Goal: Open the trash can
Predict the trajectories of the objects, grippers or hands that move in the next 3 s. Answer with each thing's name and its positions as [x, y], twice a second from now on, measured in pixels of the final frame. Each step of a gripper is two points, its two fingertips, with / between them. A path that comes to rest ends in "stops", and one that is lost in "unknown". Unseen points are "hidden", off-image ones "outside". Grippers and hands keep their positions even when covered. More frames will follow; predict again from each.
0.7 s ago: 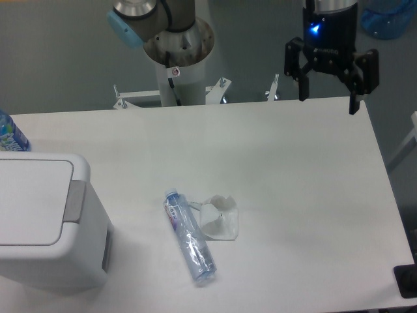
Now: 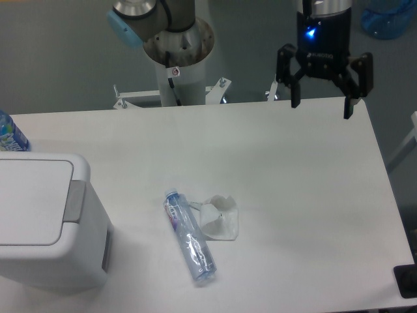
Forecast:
gripper: [347, 115]/[299, 105] [302, 147]/[248, 145] [205, 190]/[151, 187] [156, 216]/[101, 212] [129, 215]/[75, 209] [131, 216]/[78, 210] [132, 217]/[80, 211]

